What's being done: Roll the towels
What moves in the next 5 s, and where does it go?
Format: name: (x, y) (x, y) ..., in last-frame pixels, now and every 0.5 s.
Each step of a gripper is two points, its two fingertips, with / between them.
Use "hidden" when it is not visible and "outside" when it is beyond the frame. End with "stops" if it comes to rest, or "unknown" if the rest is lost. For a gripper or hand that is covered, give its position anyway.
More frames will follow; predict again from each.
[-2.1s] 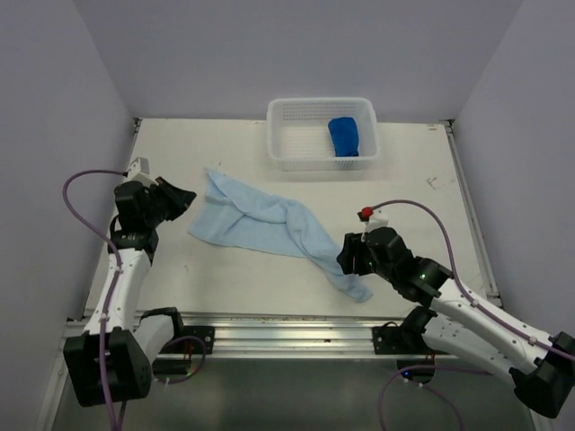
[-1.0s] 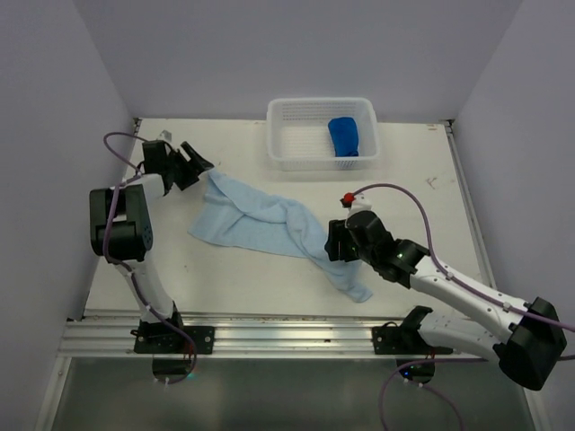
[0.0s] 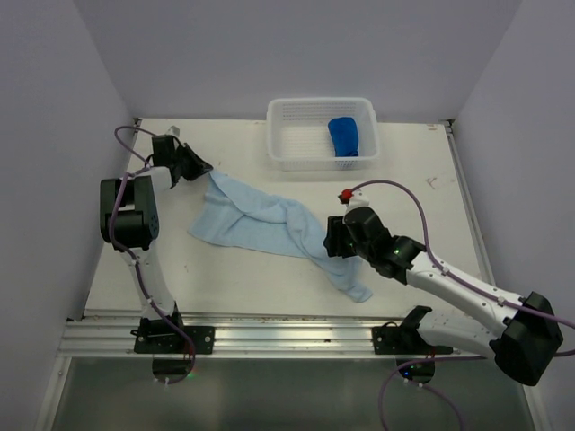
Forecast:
light blue towel: (271, 229) (263, 222) (263, 223) (259, 213) (271, 232) (273, 240) (273, 240) (273, 240) (278, 238) (285, 238) (289, 239)
robot's left gripper: (211, 167)/(211, 167) (204, 145)/(204, 145) (203, 155)/(203, 155) (199, 140)/(199, 140) (201, 189)/(201, 189) (202, 209)/(202, 209) (204, 210)/(204, 210) (205, 211)/(205, 211) (202, 211)/(202, 211) (192, 205)/(192, 205) (197, 207)/(197, 207)
robot's right gripper: (325, 242)/(340, 239) (327, 227)/(339, 227) (315, 235)/(318, 234) (322, 195)/(322, 195) (317, 277)/(322, 272) (317, 245)/(326, 242) (333, 241)/(345, 241) (330, 244)/(342, 244) (348, 241)/(349, 241) (374, 242)/(378, 244) (363, 226)/(378, 233)

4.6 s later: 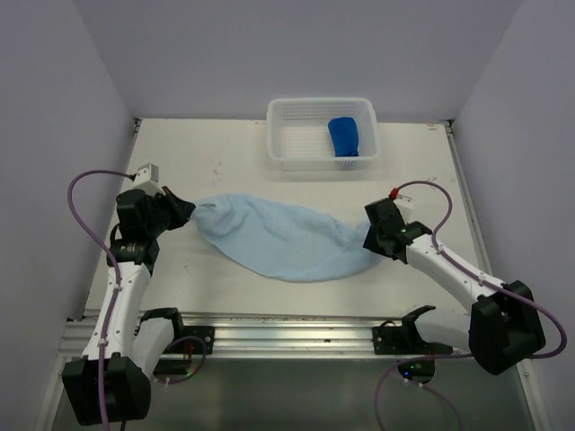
light blue towel: (287, 238) (290, 239) (291, 239) (292, 239) (291, 235) (290, 221) (294, 186) (295, 195) (290, 242) (291, 239) (295, 230)
robot's left gripper: (193, 205)/(193, 205) (197, 207)/(197, 207) (201, 211)/(201, 211) (202, 211)/(202, 211) (203, 211)/(203, 211) (190, 178)/(190, 178) (165, 138)/(165, 138) (146, 147)/(146, 147) (135, 176)/(135, 176) (172, 187)/(172, 187) (179, 186)/(179, 186)
robot's right gripper: (371, 244)/(383, 248) (357, 220)/(371, 225) (351, 229)/(362, 233) (354, 235)/(361, 237) (362, 229)/(362, 229) (395, 190)/(395, 190) (425, 135)/(425, 135) (455, 158)/(455, 158) (450, 176)/(450, 176) (405, 174)/(405, 174) (396, 174)/(396, 174)

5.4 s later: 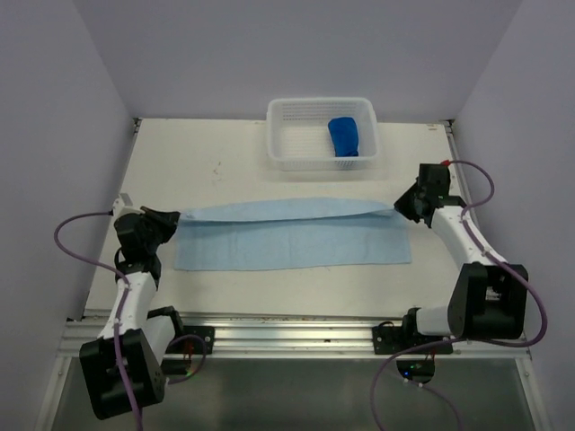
robot's left gripper: (177, 213)/(177, 213) (173, 223)/(173, 223) (174, 231)/(174, 231) (173, 229)/(173, 229) (174, 232)/(174, 232) (177, 235)/(177, 235) (179, 235)/(179, 235) (176, 239)/(182, 231) (165, 236)/(182, 216) (194, 205)/(214, 192) (203, 234)/(222, 221)
robot's right gripper: (397, 208)/(397, 208) (405, 220)/(405, 220) (408, 227)/(408, 227) (414, 226)/(414, 226) (415, 241)/(415, 241) (410, 251)/(411, 252) (405, 243)/(416, 253) (402, 239)/(405, 242) (400, 237)/(407, 243) (405, 232)/(418, 240) (408, 226)/(417, 233)

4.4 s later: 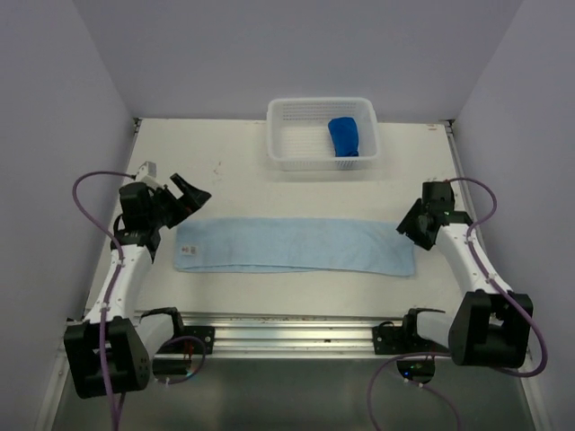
light blue towel: (294, 245) (294, 245) (294, 244) (295, 239) (292, 239) (289, 241) (295, 240) (312, 238) (328, 235) (311, 238) (292, 242)
robot's left gripper: (188, 208)/(208, 195) (202, 229)/(221, 216) (207, 241)/(226, 228) (211, 238)/(228, 225) (201, 245)/(221, 231) (199, 230)/(219, 216) (187, 195)/(210, 184) (185, 191)/(210, 182) (193, 189)/(220, 185) stops
robot's right gripper: (402, 232)/(415, 241) (408, 228)/(417, 235) (406, 229)/(411, 232) (411, 213)/(412, 214) (407, 199)/(419, 207) (399, 230)/(413, 240) (402, 236)/(411, 241) (421, 229)/(421, 229) (438, 205)/(438, 205) (359, 200)/(359, 200) (290, 203)/(290, 203)

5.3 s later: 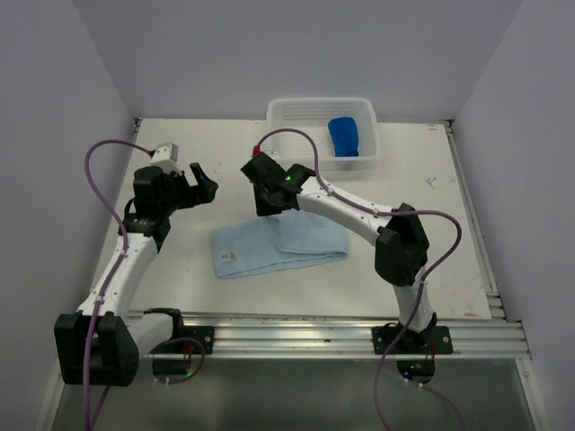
light blue towel: (279, 244) (268, 247) (267, 245) (260, 246) (257, 249) (257, 251) (257, 251) (257, 251) (257, 251) (266, 251) (280, 254)
robot's left gripper: (189, 189)/(216, 185) (187, 190)/(214, 185) (184, 190)/(212, 185) (182, 191)/(210, 185) (170, 193)/(200, 185) (167, 192)/(196, 183) (182, 194)/(210, 188) (187, 197)/(215, 191) (187, 198)/(214, 192) (212, 201)/(233, 197) (292, 225)/(292, 225)
robot's right gripper: (264, 212)/(264, 212) (252, 211)/(252, 211) (251, 204)/(252, 204) (227, 226)/(227, 226) (211, 243)/(219, 242) (249, 220)/(258, 221) (316, 232)/(324, 233) (314, 245)/(326, 247) (311, 251)/(322, 253) (323, 248)/(323, 248) (342, 265)/(343, 265)

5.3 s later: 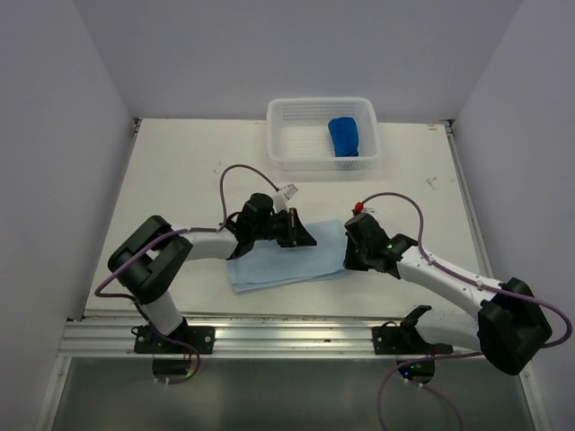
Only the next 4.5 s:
light blue towel: (288, 256) (289, 256) (287, 256) (283, 257) (279, 259) (275, 260) (271, 260) (267, 261) stops
robot's left gripper: (316, 242)/(316, 242) (329, 236)/(329, 236) (324, 242)/(324, 242) (323, 242)/(323, 242) (318, 237)/(318, 237) (305, 244)/(305, 244) (303, 245)/(303, 245) (303, 245)/(303, 245) (301, 242)/(301, 242) (297, 240)/(301, 240)
robot's right gripper: (346, 263)/(346, 263) (345, 263)/(345, 263) (341, 265)/(341, 265) (331, 263)/(331, 263) (323, 263)/(323, 263) (316, 263)/(317, 263) (308, 269)/(308, 269) (302, 273)/(302, 273) stops

